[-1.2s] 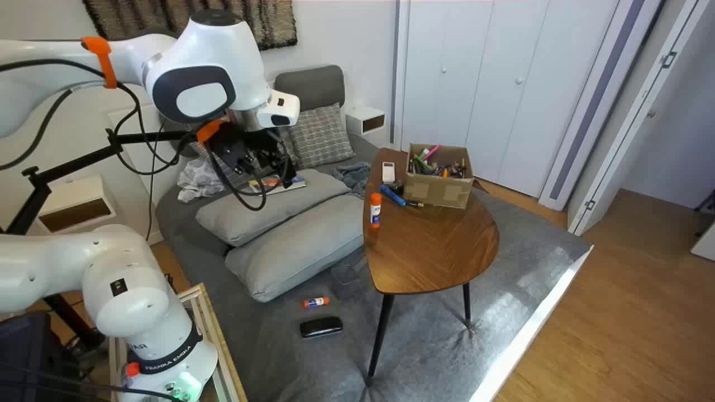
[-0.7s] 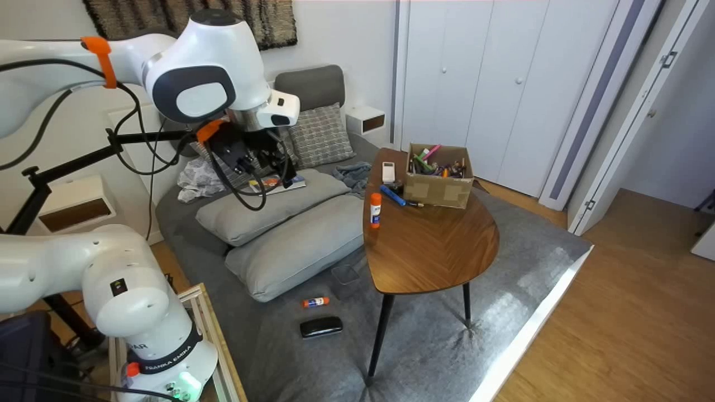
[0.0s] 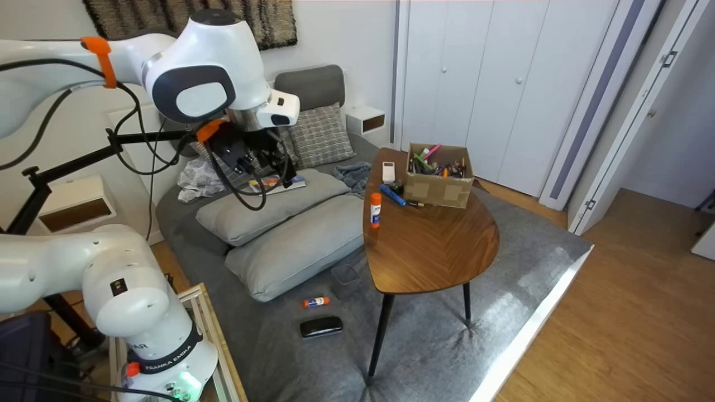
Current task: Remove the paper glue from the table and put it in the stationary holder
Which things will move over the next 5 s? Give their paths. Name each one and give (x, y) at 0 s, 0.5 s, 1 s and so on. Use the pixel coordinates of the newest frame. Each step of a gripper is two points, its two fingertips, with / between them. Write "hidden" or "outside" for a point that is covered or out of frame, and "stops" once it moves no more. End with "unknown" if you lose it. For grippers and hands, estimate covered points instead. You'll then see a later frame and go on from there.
orange and white glue stick: (375, 211) (375, 211) (375, 211) (375, 211) (375, 211) (375, 211) (370, 208) (355, 198) (334, 185) (326, 192) (315, 218)
gripper: (289, 186)/(268, 168) (303, 194)/(283, 175) (331, 202)/(313, 185) (357, 210)/(340, 194) (370, 215)/(356, 200) (379, 216)/(369, 204) (380, 215)/(376, 209) (358, 203)/(355, 198) (335, 185)/(330, 181) (334, 188)/(329, 183) (319, 217)/(315, 213)

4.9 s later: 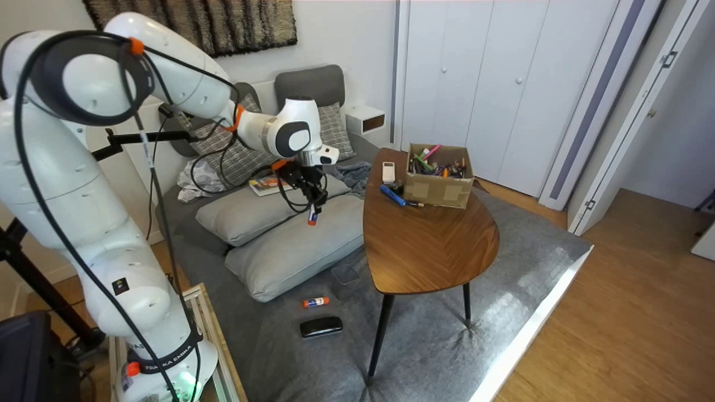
orange and white glue stick: (314, 213) (324, 240) (330, 248) (335, 257) (342, 265) (344, 270) (347, 273) (352, 276) (356, 284) stops
gripper: (319, 213)/(314, 209) (328, 239)/(324, 236) (331, 244)/(327, 241) (338, 254)/(335, 251) (344, 263)/(341, 259) (348, 268)/(346, 263) (344, 274)/(342, 269) (349, 276)/(344, 266) (354, 266)/(347, 253) (345, 257)/(336, 245) (339, 249)/(328, 236)

